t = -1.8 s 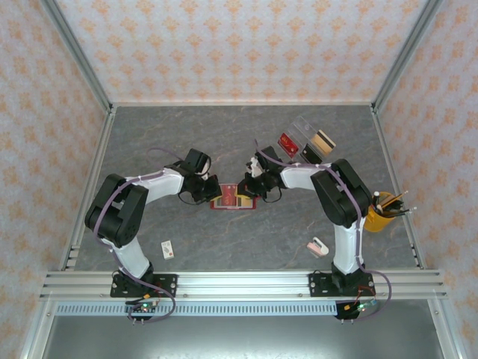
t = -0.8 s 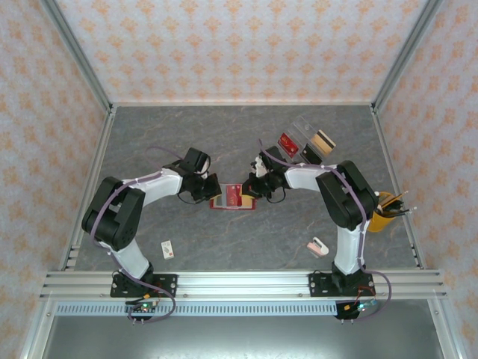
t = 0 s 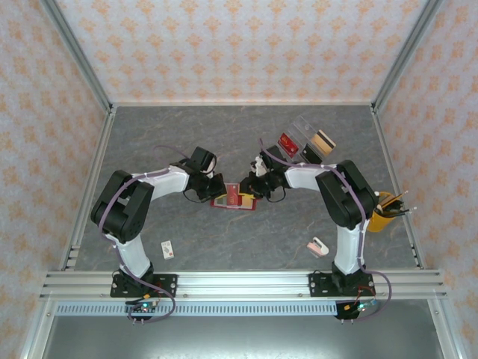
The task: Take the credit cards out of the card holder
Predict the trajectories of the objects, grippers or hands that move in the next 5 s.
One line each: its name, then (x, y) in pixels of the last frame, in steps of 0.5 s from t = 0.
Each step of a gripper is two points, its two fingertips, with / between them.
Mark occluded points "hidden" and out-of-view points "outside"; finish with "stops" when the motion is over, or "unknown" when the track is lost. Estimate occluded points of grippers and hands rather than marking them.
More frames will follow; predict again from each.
red credit card: (235, 194) (235, 194) (250, 182) (279, 145) (292, 132) (291, 139) stops
robot's left gripper: (224, 195)/(225, 195) (225, 195)/(225, 195) (222, 194)/(224, 193) (203, 178)/(220, 173) (184, 183)/(209, 175) (182, 185)/(208, 178) (182, 187)/(208, 179) (183, 188)/(208, 180) (187, 191)/(212, 183) (202, 191)/(223, 181) (207, 191)/(222, 182)
robot's right gripper: (239, 193)/(242, 195) (239, 193)/(239, 194) (253, 181)/(253, 181) (289, 138)/(289, 138) (293, 131)/(293, 131) (291, 137)/(291, 137) (291, 143)/(292, 142) (289, 139)/(294, 137) (288, 139)/(301, 138) (251, 177)/(263, 179) (245, 200)/(252, 201)

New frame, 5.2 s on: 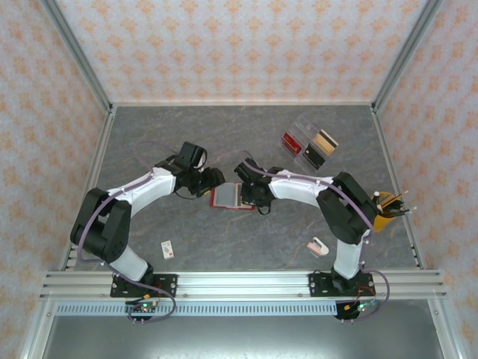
robot's left gripper: (212, 189)/(223, 183) (232, 191)/(236, 188) (235, 194)/(237, 192) (234, 193)/(236, 192) (234, 194)/(237, 192) (236, 193)/(239, 192) (236, 193)/(239, 191) (233, 193)/(234, 193) (225, 195)/(225, 195) (231, 185)/(234, 184) (230, 194)/(234, 191)

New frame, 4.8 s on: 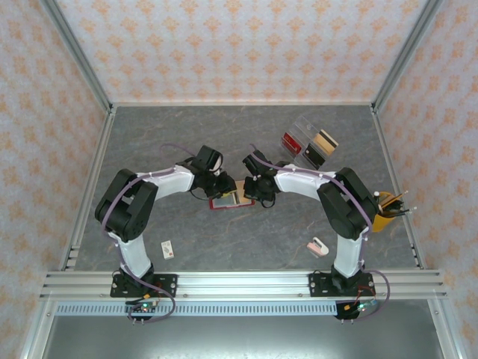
red card holder: (232, 194) (232, 194) (232, 193) (231, 194) (228, 193) (223, 193) stops
gold credit card: (242, 191) (241, 191) (241, 191) (240, 191) (224, 191) (215, 179) (219, 168) (227, 159) (241, 148) (298, 122) (325, 126)
robot's left gripper: (231, 192)/(235, 190) (231, 194)/(236, 191) (234, 192)/(235, 192) (231, 191)/(231, 191) (218, 188)/(219, 188) (207, 178)/(207, 178) (217, 164)/(217, 164) (217, 160)/(217, 160) (187, 174)/(203, 165) (159, 180)/(186, 173) (158, 180)/(185, 173)
robot's right gripper: (249, 196)/(252, 196) (249, 196)/(251, 197) (249, 196)/(251, 197) (249, 196)/(251, 197) (244, 195)/(251, 197) (229, 177)/(241, 181) (227, 161)/(236, 171) (226, 156)/(228, 160) (245, 146)/(246, 146) (305, 123)/(306, 123) (326, 126)/(326, 126)

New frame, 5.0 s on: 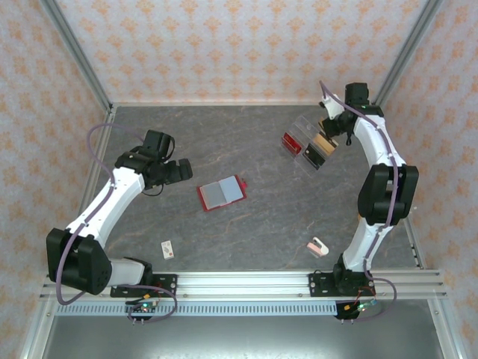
gold credit card: (326, 127) (326, 138) (324, 140) (325, 139) (326, 138) (329, 140) stops
robot's left gripper: (158, 180)/(185, 173) (162, 182)/(189, 174) (163, 182)/(189, 175) (164, 182)/(190, 175) (164, 182)/(190, 175) (164, 183)/(191, 175) (165, 183)/(191, 176) (166, 184)/(192, 176) (169, 191)/(193, 181) (188, 195)/(205, 184) (202, 197)/(211, 190)
robot's right gripper: (326, 127)/(326, 127) (326, 135)/(327, 135) (324, 138)/(328, 136) (325, 136)/(325, 136) (327, 135)/(327, 135) (330, 139)/(330, 139) (330, 140)/(331, 139) (326, 138)/(331, 135) (323, 130)/(335, 131) (263, 166)/(275, 167) (233, 189)/(244, 187)

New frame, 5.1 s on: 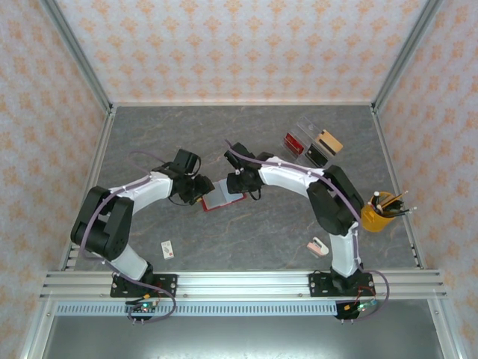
robot's left gripper: (202, 197)/(211, 191) (206, 196)/(211, 192) (208, 194)/(211, 192) (209, 193)/(212, 191) (216, 189)/(218, 187) (227, 190)/(230, 188) (220, 186)/(228, 180) (216, 188)/(221, 184) (210, 194)/(213, 192) (210, 197)/(211, 196) (209, 197)/(211, 196)
robot's right gripper: (233, 188)/(243, 187) (237, 192)/(242, 191) (238, 192)/(238, 192) (238, 192)/(238, 192) (238, 192)/(238, 192) (240, 198)/(241, 198) (243, 187)/(248, 187) (232, 190)/(238, 190) (226, 193)/(230, 194) (224, 195)/(228, 195) (226, 195)/(226, 195)

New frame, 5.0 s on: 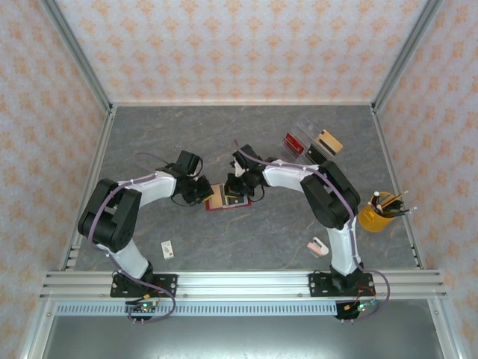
red card holder: (228, 196) (228, 196) (228, 197) (235, 196) stops
gold credit card: (217, 197) (220, 196) (224, 196) (232, 195) stops
robot's left gripper: (209, 197)/(211, 196) (209, 197)/(213, 194) (209, 196)/(212, 194) (211, 192)/(215, 189) (224, 193)/(227, 191) stops
robot's right gripper: (226, 195)/(226, 195) (227, 194)/(227, 194) (232, 195)/(232, 195) (241, 192)/(241, 192) (244, 193)/(244, 193) (251, 195)/(251, 195) (245, 192)/(250, 193) (241, 194)/(246, 197) (238, 194)/(242, 196) (240, 194)/(240, 194) (248, 190)/(248, 190)

